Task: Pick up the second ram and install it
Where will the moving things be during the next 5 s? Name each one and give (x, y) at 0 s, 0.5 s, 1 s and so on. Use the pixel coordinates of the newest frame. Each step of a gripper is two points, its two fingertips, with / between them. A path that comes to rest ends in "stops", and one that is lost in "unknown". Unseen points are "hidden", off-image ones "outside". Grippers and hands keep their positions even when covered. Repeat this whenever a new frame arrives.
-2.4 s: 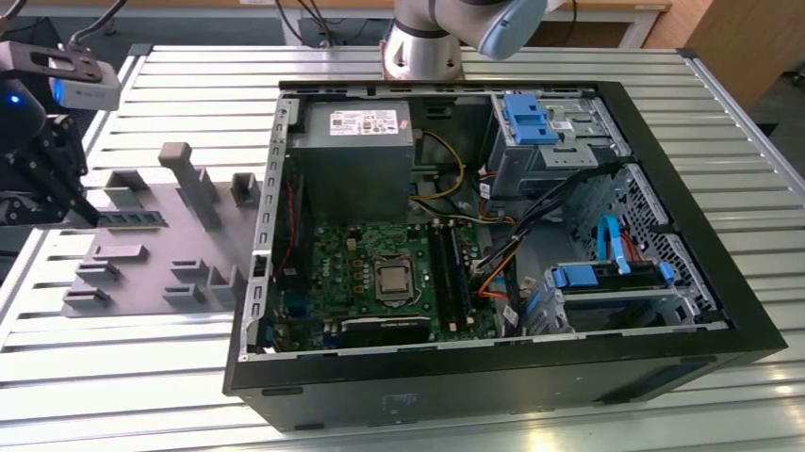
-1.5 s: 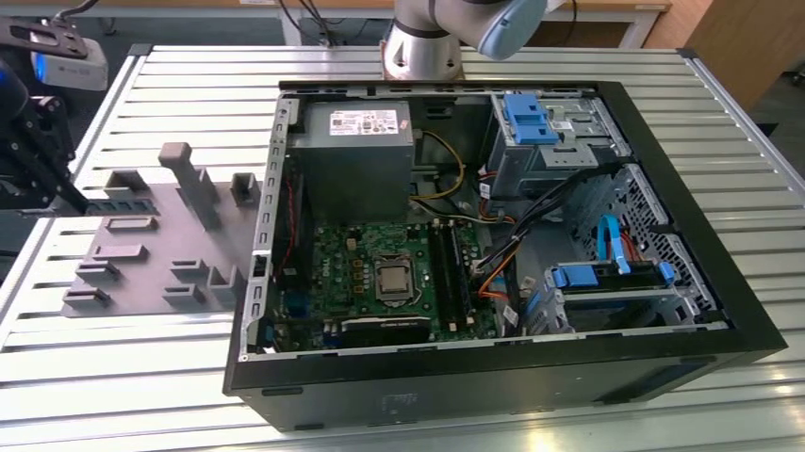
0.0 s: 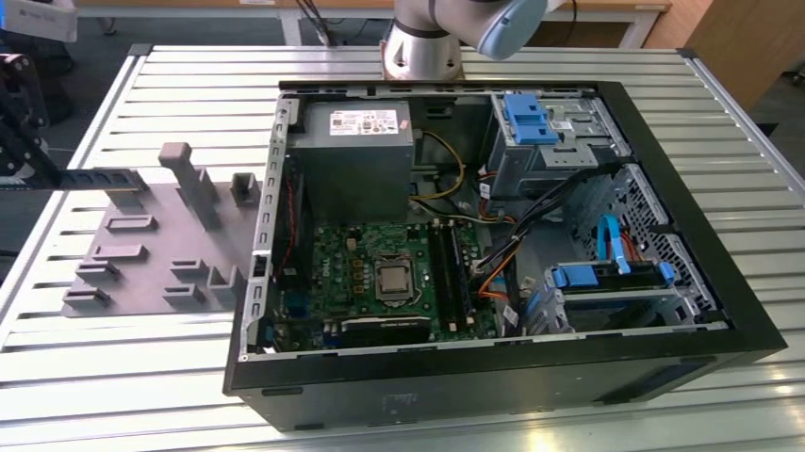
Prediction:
blue RAM stick: (64, 180) (51, 166) (37, 153) (24, 139) (23, 136) (23, 133) (22, 129) (24, 127) (35, 127) (45, 127) (55, 127)
gripper: (58, 186)/(56, 190) (47, 175)/(45, 178) (37, 163)/(35, 166) (25, 149)/(23, 153) (17, 140)/(15, 144) (17, 140)/(14, 143) (19, 140)/(17, 143) (29, 140)/(26, 143) (39, 139)/(37, 143) (49, 139)/(47, 143) (59, 140)/(57, 143)

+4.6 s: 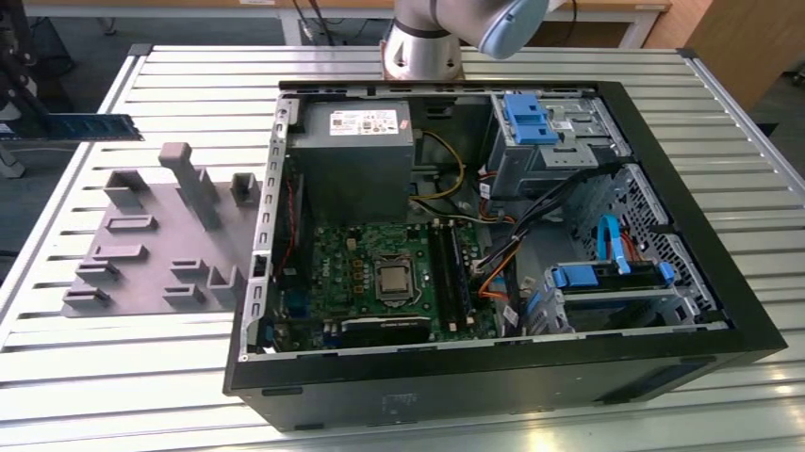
blue RAM stick: (47, 127) (57, 128) (65, 128) (71, 128) (76, 128) (82, 128) (89, 128) (98, 128) (112, 128) (125, 128) (138, 128)
gripper: (51, 139)/(49, 143) (61, 140)/(59, 143) (70, 140)/(67, 144) (74, 140)/(72, 144) (78, 140)/(76, 144) (84, 140)/(82, 144) (92, 140)/(91, 144) (100, 141)/(98, 144) (107, 141)/(105, 144) (116, 141)/(115, 144) (134, 141)/(132, 144)

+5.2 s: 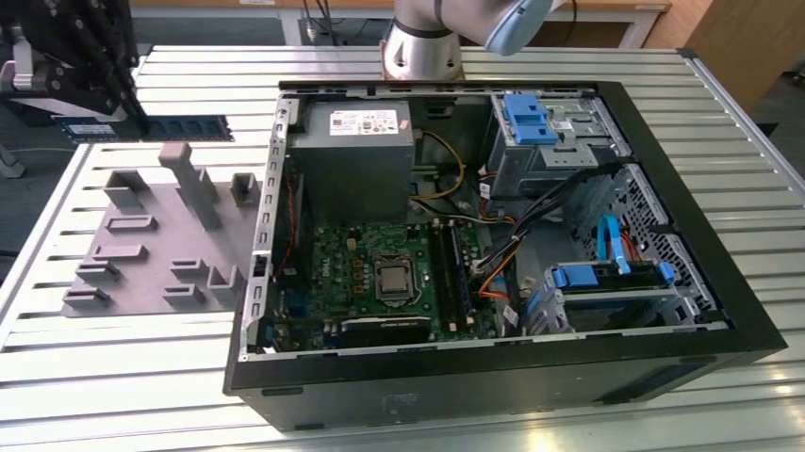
blue RAM stick: (143, 128) (168, 128) (191, 127) (215, 127) (234, 127) (254, 128) (280, 128) (307, 128) (333, 128) (359, 128) (385, 129)
gripper: (144, 140)/(142, 144) (168, 140)/(166, 144) (190, 140)/(188, 144) (212, 140)/(211, 144) (229, 140)/(228, 144) (247, 140)/(246, 144) (273, 141)/(272, 144) (299, 140)/(298, 144) (325, 141)/(324, 144) (350, 141)/(349, 144) (375, 141)/(375, 144)

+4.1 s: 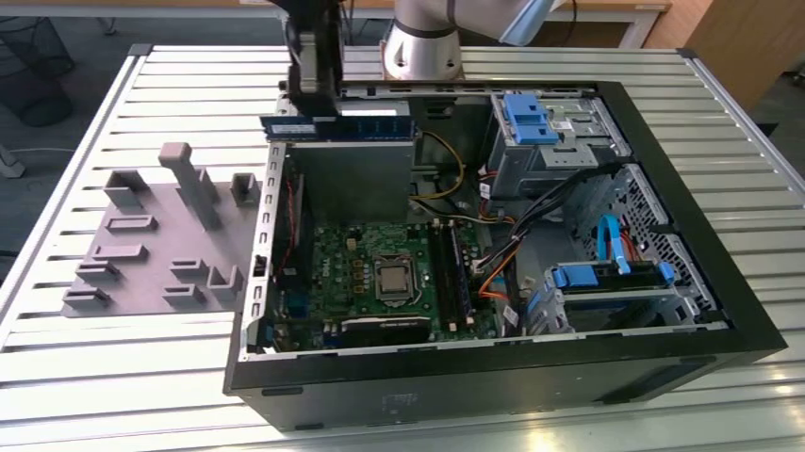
blue RAM stick: (338, 128) (364, 128) (391, 129) (417, 129) (440, 129) stops
gripper: (330, 141)/(329, 144) (355, 141)/(355, 144) (380, 141)/(380, 144) (405, 141)/(405, 144) (428, 141)/(428, 144) stops

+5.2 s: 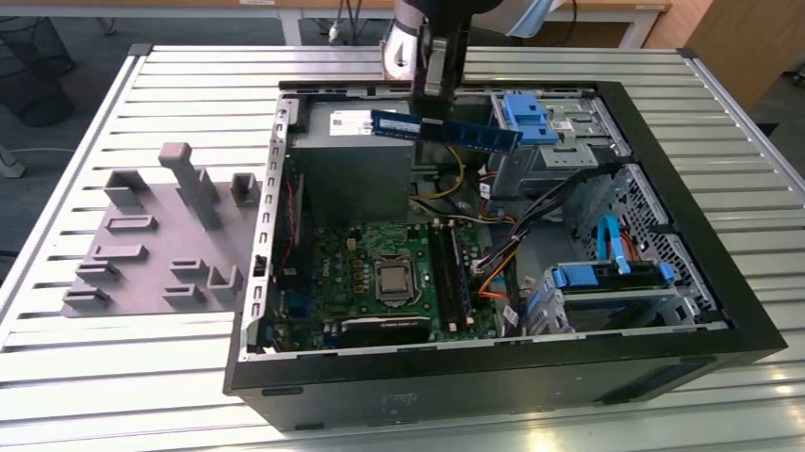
blue RAM stick: (443, 132) (443, 133) (444, 134) (444, 136) (444, 138) (444, 139) (444, 141) (444, 143) (444, 146) stops

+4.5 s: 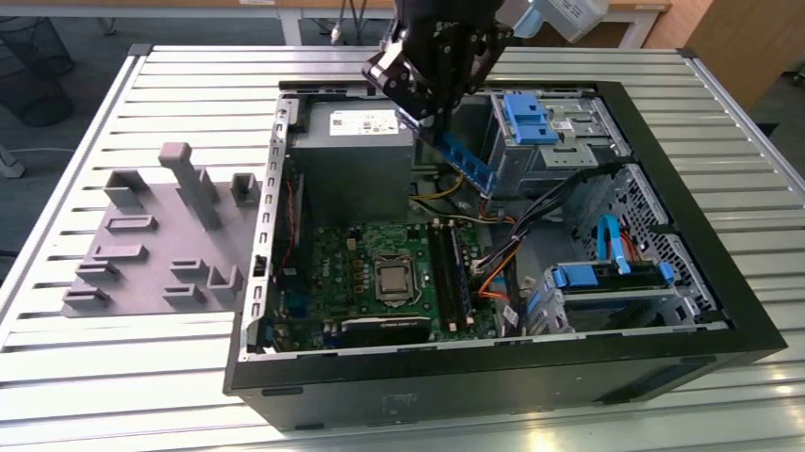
blue RAM stick: (444, 148) (444, 150) (444, 152) (444, 154) (444, 157) (444, 160) (444, 164) (444, 168) (446, 175) (447, 181) (448, 188)
gripper: (433, 147)/(430, 149) (433, 148)/(430, 149) (433, 148)/(429, 150) (433, 149)/(429, 151) (433, 150)/(429, 151) (433, 152)/(429, 152) (433, 153)/(428, 154) (437, 157)/(433, 157) (443, 163)/(439, 163) (444, 170)/(439, 170) (443, 176)/(439, 176)

